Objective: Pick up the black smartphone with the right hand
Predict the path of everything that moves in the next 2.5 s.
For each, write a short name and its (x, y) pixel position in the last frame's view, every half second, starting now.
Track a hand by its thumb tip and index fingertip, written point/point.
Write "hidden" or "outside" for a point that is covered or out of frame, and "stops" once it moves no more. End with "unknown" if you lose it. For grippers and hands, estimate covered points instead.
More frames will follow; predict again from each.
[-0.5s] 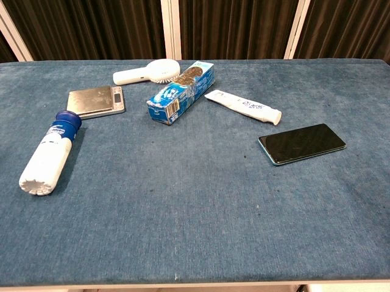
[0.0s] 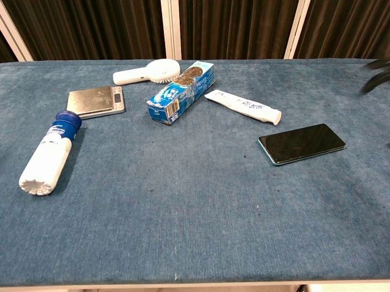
black smartphone: (302, 144) (302, 144) (302, 144) (300, 138) (312, 137) (328, 145)
right robot hand: (388, 146)/(362, 92) (320, 159)/(299, 125) (313, 159)/(292, 129) (311, 147)/(292, 129) (323, 136)/(306, 133) (339, 141)/(321, 137)

